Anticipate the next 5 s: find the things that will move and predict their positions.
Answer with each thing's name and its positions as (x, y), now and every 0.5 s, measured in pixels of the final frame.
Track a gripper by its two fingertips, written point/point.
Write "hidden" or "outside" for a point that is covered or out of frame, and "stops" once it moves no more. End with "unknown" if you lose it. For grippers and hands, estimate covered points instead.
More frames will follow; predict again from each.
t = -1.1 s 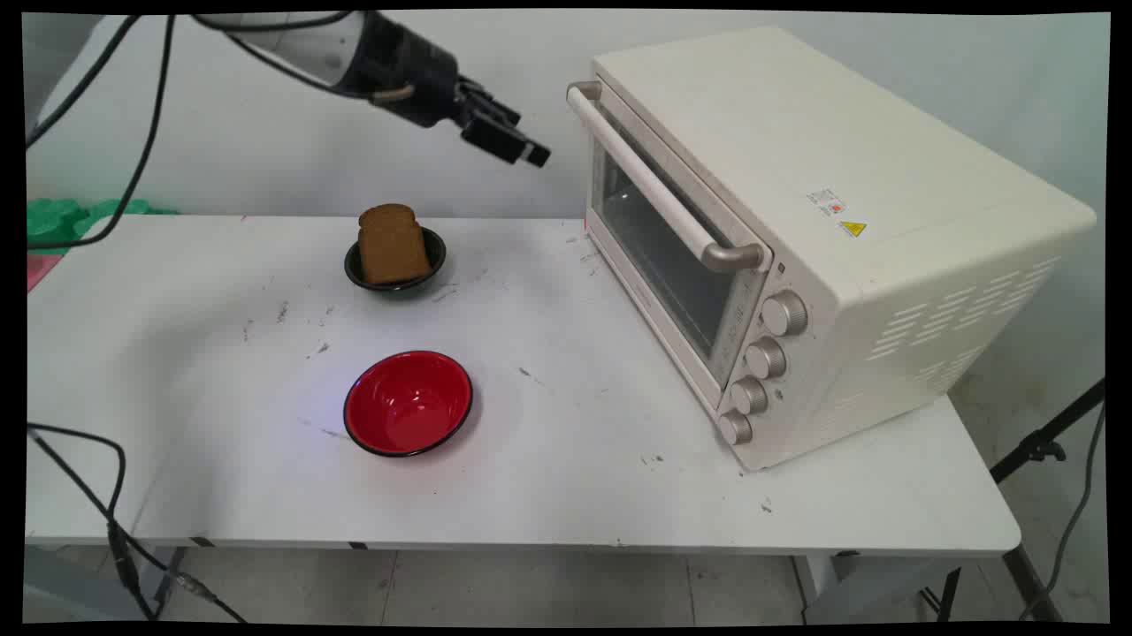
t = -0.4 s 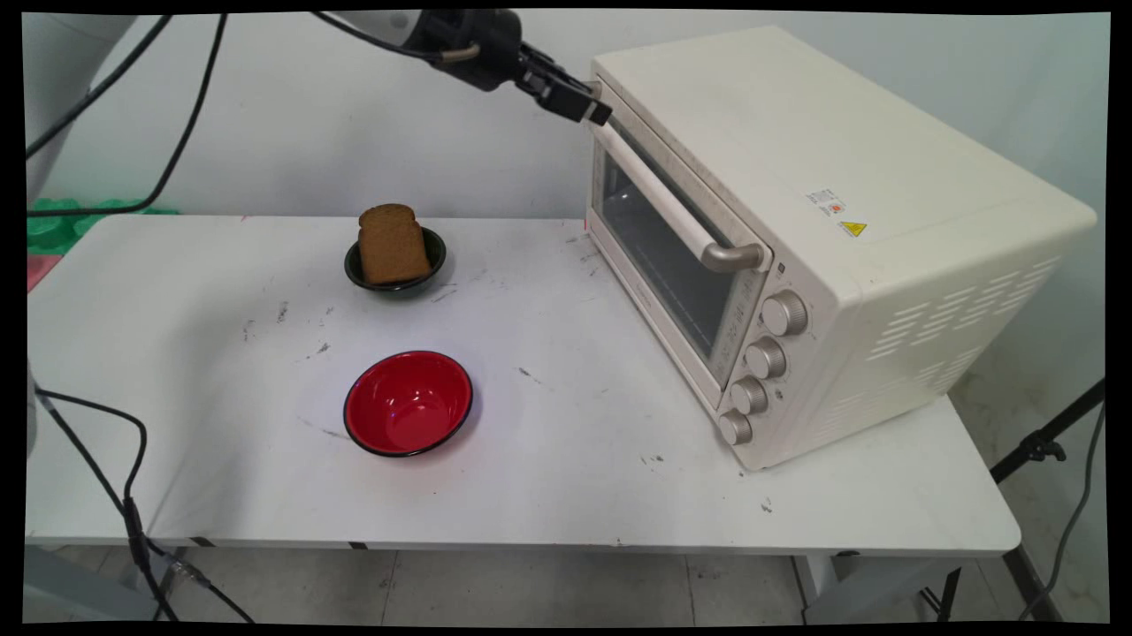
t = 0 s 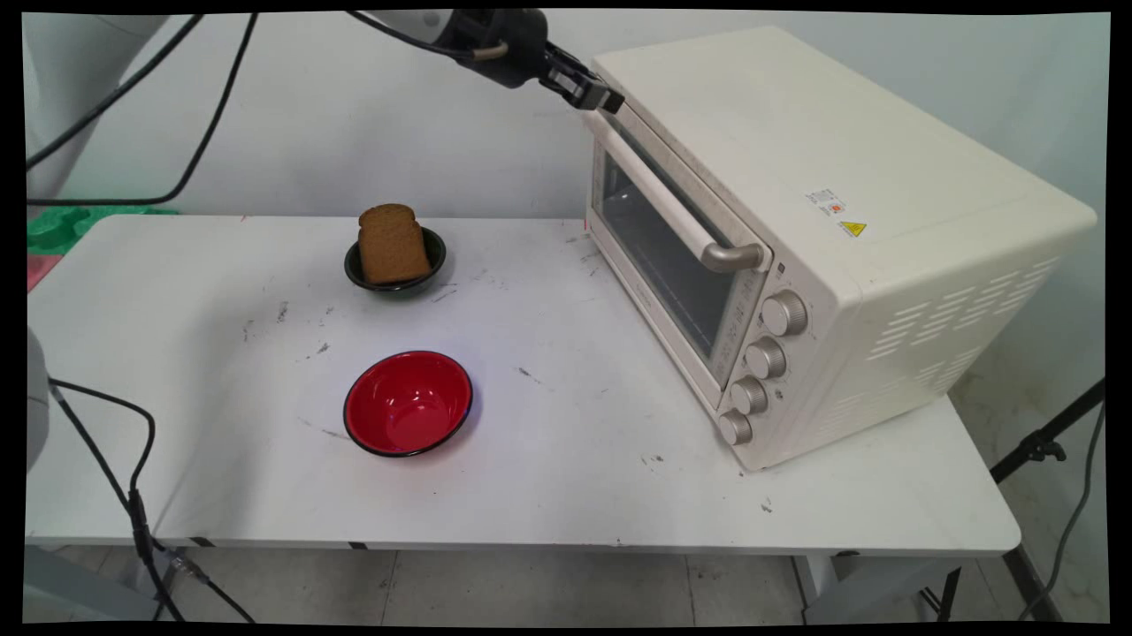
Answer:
oven door with handle: (663, 237) (663, 237) (663, 237) (659, 238) (656, 239) (650, 241) (634, 248) (618, 256) (605, 265) (594, 275) (584, 284)
black robot gripper: (615, 111)/(623, 99) (628, 119)/(635, 105) (635, 129)/(640, 117) (627, 136)/(633, 124) (620, 143)/(626, 132) (608, 151)/(615, 140) (581, 166)/(588, 155) (553, 184)/(560, 174) (532, 205)/(540, 194) (523, 221)/(528, 210) (508, 242)/(513, 231)

